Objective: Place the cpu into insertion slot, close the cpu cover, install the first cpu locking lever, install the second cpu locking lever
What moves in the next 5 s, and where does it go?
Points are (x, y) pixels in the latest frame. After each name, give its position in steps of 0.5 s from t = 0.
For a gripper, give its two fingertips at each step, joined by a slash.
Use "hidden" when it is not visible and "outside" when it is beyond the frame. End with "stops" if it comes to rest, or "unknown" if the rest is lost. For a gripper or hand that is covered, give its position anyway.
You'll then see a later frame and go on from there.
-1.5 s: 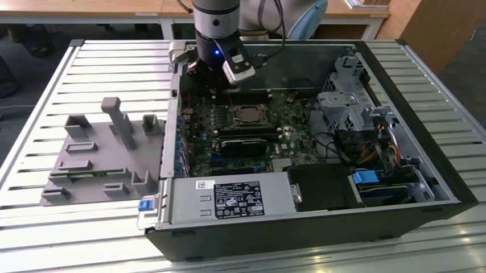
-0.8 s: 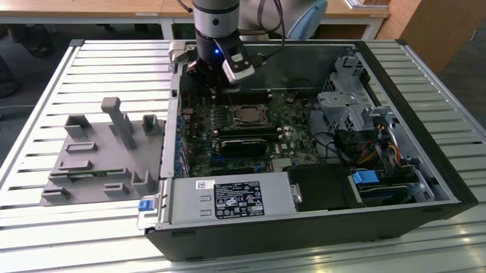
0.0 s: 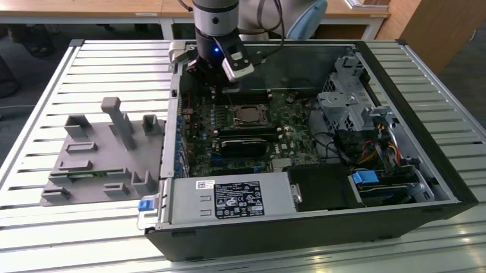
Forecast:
metal CPU locking lever: (229, 99) (229, 99) (229, 99) (229, 99) (229, 99) (229, 98) (232, 97) (235, 97) (240, 98) stops
gripper: (219, 102)/(219, 102) (219, 101)/(219, 101) (219, 101)/(219, 101) (219, 99)/(219, 99) (219, 98)/(219, 98) (222, 98)/(222, 98) (226, 98)/(226, 98) (232, 97)/(232, 97) (236, 97)/(236, 97) stops

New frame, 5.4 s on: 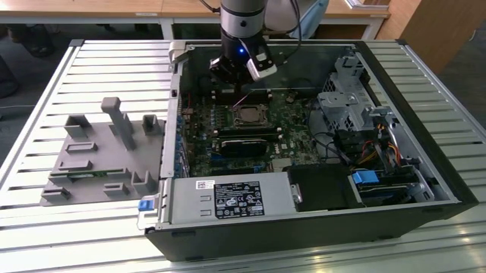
gripper: (237, 98)/(237, 98) (241, 98)/(240, 98) (242, 98)/(242, 98) (242, 98)/(242, 98) (243, 99)/(243, 99) (245, 99)/(245, 99) (247, 99)/(247, 99) (249, 100)/(249, 100) (250, 101)/(250, 101) stops

